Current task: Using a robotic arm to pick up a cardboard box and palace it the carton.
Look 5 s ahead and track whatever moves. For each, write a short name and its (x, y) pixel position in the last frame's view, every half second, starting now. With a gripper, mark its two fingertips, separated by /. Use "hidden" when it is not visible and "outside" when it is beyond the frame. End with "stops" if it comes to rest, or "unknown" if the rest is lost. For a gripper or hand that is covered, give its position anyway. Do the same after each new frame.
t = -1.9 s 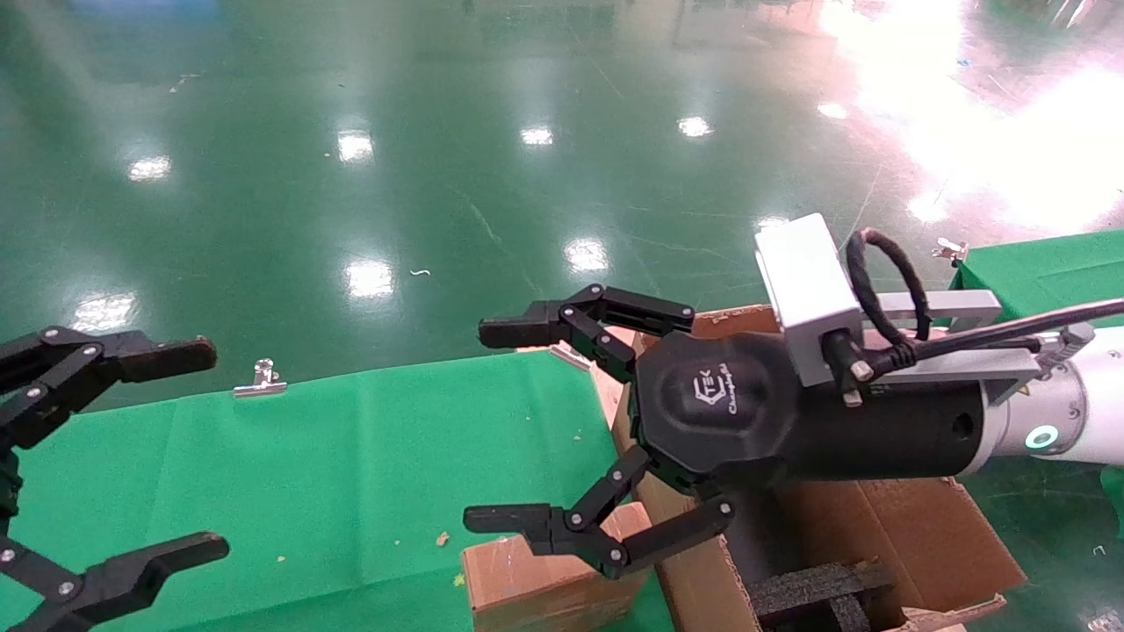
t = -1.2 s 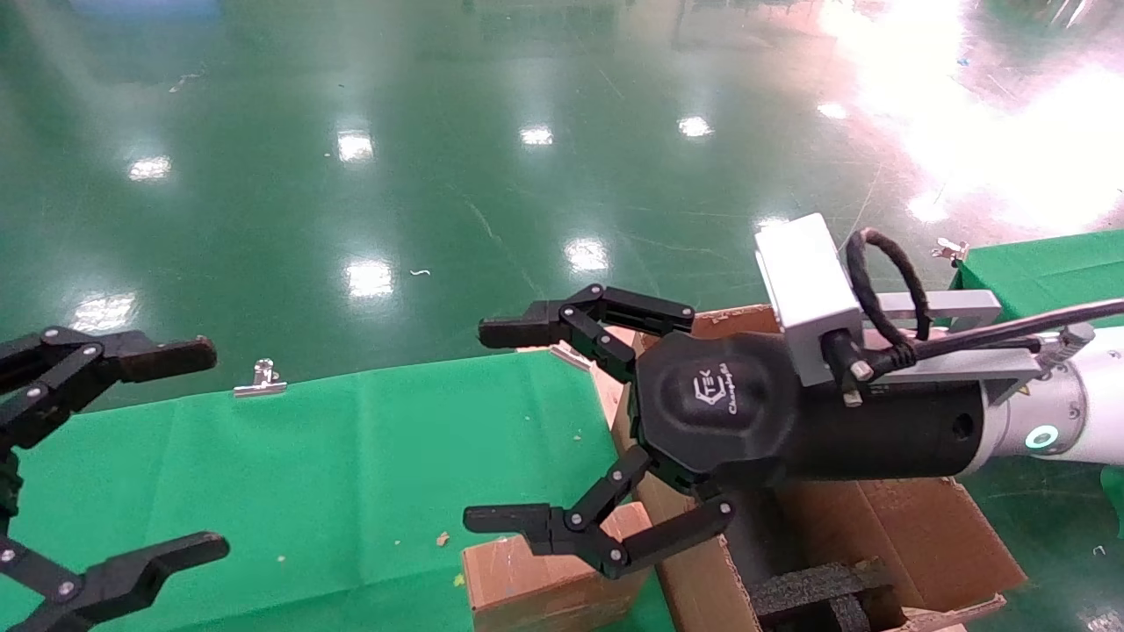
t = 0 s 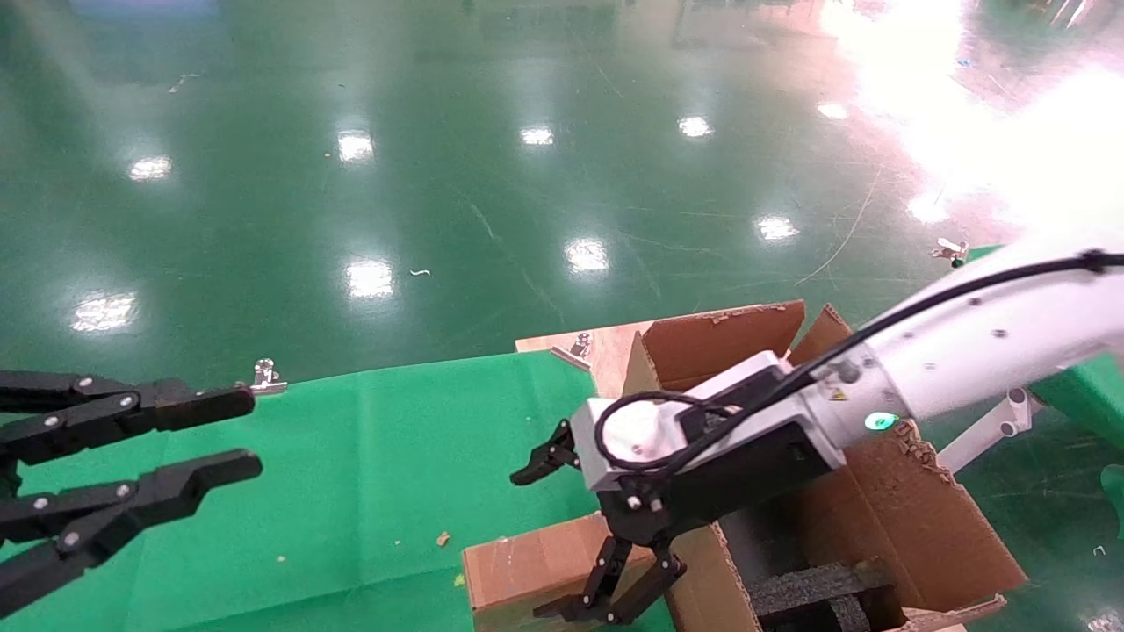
small brown cardboard box: (560, 576) (560, 576) (560, 576) (560, 576) (560, 578) (562, 570) (516, 434) (582, 345) (737, 320) (842, 379) (878, 400)
robot's left gripper: (112, 516)/(105, 412) (124, 475)/(121, 441) (125, 462)/(124, 453) (124, 471)/(122, 444) (114, 511)/(107, 413) (90, 553)/(82, 391) (80, 566)/(72, 385) stops
robot's right gripper: (524, 599)/(508, 482) (562, 601)/(535, 507) (590, 603)/(553, 520) (593, 602)/(554, 523) (586, 599)/(555, 535) (568, 571)/(554, 541) (530, 445)/(522, 426) (536, 340)/(528, 322) (710, 300)/(704, 283) (846, 350)/(844, 334) (883, 375)/(887, 364)

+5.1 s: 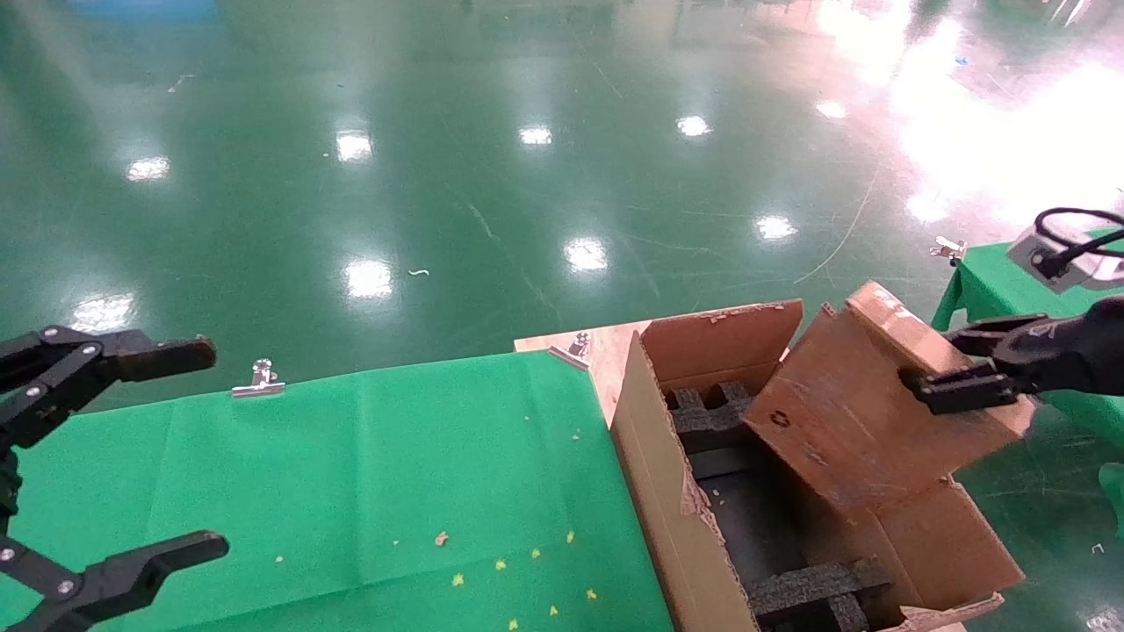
small brown cardboard box: (883, 402) (873, 398) (874, 414) (873, 434) (871, 454) (857, 468) (845, 477) (837, 489) (833, 493) (821, 497) (803, 503)
robot's right gripper: (887, 374)/(892, 364) (889, 365)/(895, 357) (886, 375)/(895, 371) (892, 393)/(903, 391) (887, 420)/(898, 418) (870, 439)/(880, 437) (851, 449)/(861, 446) (839, 468)/(849, 465) (833, 477)/(842, 474) (830, 476)/(849, 470) (817, 451)/(855, 438)

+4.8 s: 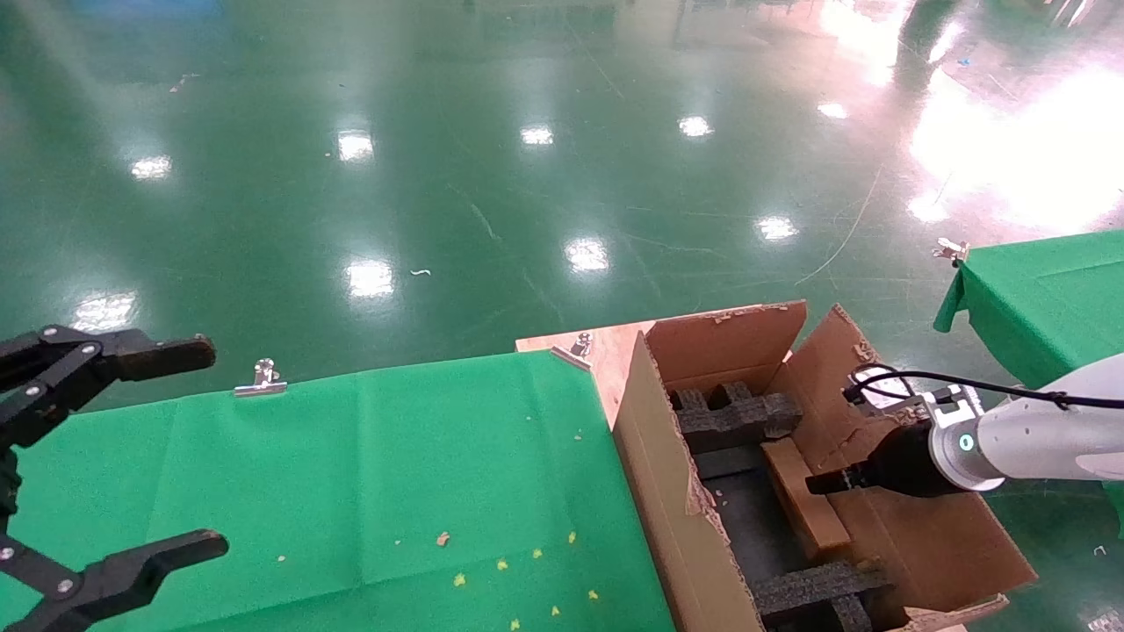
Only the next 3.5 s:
robot's right gripper: (825, 470)/(855, 461) (785, 386)/(832, 369) (676, 319)/(726, 300) (628, 323)/(675, 302) (546, 356)/(587, 309) (479, 409)/(509, 326) (458, 469)/(473, 346) (475, 512)/(480, 359)

